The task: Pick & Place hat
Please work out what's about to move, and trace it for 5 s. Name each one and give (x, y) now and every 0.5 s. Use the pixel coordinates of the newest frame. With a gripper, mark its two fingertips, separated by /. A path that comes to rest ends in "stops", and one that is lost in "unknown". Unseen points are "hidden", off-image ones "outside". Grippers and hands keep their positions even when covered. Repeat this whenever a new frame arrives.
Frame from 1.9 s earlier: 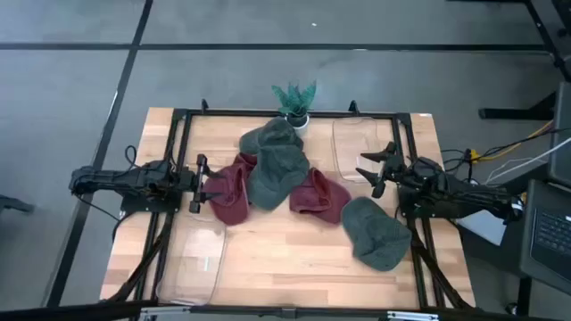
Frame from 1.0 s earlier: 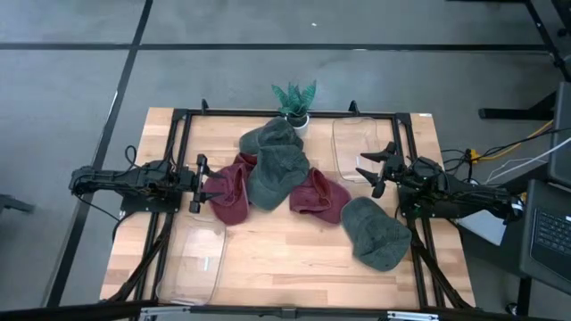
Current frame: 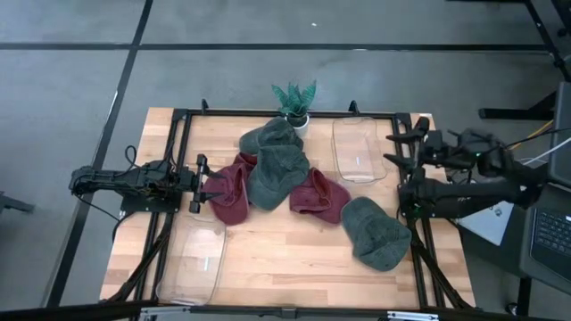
robot's right gripper: (378, 156)/(381, 139) (346, 176)/(346, 157) (325, 204)/(326, 188) (302, 238)/(301, 224) (297, 213)/(295, 199) (310, 170)/(316, 157) (311, 177)/(316, 165) (312, 181)/(316, 173) (311, 182)/(312, 180) (313, 180)/(313, 179) (316, 181)/(316, 180)

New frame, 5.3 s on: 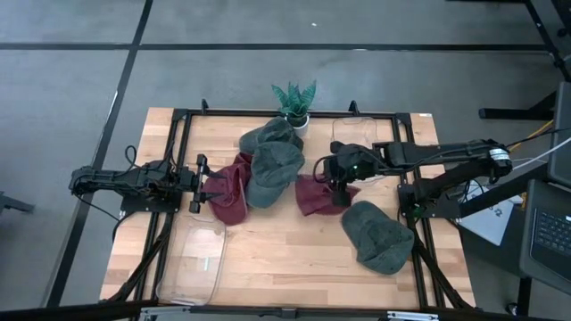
maroon baseball cap: (325, 193) (328, 176) (332, 163) (337, 158) (343, 153) (344, 152) (344, 152) (345, 143) (347, 133) (347, 122) (344, 118)
robot's right gripper: (318, 181)/(318, 179) (327, 167)/(327, 165) (348, 139)/(348, 137) (354, 137)/(354, 136) (347, 138)/(347, 135) (347, 134)/(348, 131) (347, 135)/(347, 131) (351, 121)/(351, 120) (362, 115)/(362, 115) (359, 108)/(360, 107) (359, 107)/(360, 107)

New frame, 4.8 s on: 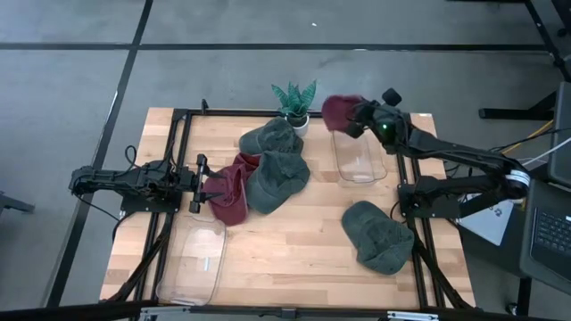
maroon baseball cap: (344, 114) (344, 123) (348, 134) (351, 145) (352, 150) stops
robot's right gripper: (360, 98)/(361, 98) (357, 119)/(357, 119) (353, 147)/(353, 146) (349, 165)/(350, 164) (349, 171)/(351, 165) (345, 176)/(348, 166) (338, 177)/(338, 164) (335, 191)/(334, 177) (344, 216)/(342, 204) (358, 229)/(361, 219) (376, 240)/(382, 231)

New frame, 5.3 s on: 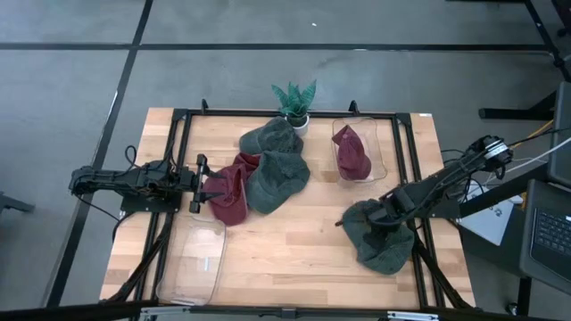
dark green baseball cap: (377, 238) (376, 236) (367, 239) (347, 239) (324, 235) (302, 229) (276, 238) (264, 244) stops
robot's right gripper: (378, 239)/(386, 230) (371, 238)/(378, 228) (365, 240)/(367, 236) (354, 239)/(354, 239) (322, 230)/(322, 230) (298, 224)/(299, 224) (273, 232)/(274, 232) (267, 240)/(267, 239) (265, 238)/(267, 232) (263, 242)/(265, 239) (279, 247)/(272, 240)

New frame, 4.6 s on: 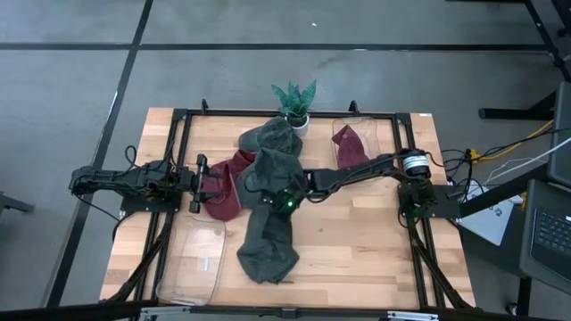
dark green baseball cap: (268, 245) (268, 245) (268, 245) (268, 245) (268, 245) (270, 244) (275, 242) (287, 238) (301, 233) (303, 240) (299, 243)
robot's right gripper: (263, 239)/(263, 235) (281, 250)/(273, 242) (283, 238)/(277, 231) (279, 237)/(271, 232) (273, 237)/(266, 232) (270, 229)/(264, 224) (273, 227)/(273, 227) (286, 225)/(286, 225) (311, 217)/(311, 217) (316, 232)/(318, 231) (304, 236)/(307, 225)

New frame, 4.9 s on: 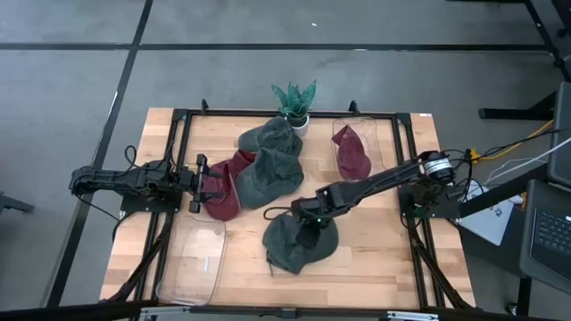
dark green baseball cap: (300, 243) (298, 243) (298, 243) (298, 243) (298, 242) (299, 242) (301, 241) (299, 235) (298, 235) (296, 230) (294, 218)
robot's right gripper: (306, 235)/(311, 227) (302, 234)/(299, 224) (293, 242)/(288, 233) (296, 248)/(291, 239) (297, 243)/(291, 231) (297, 242)/(292, 233) (295, 238)/(294, 237) (298, 234)/(298, 233) (297, 225)/(297, 225) (295, 224)/(294, 224) (294, 221)/(293, 220)

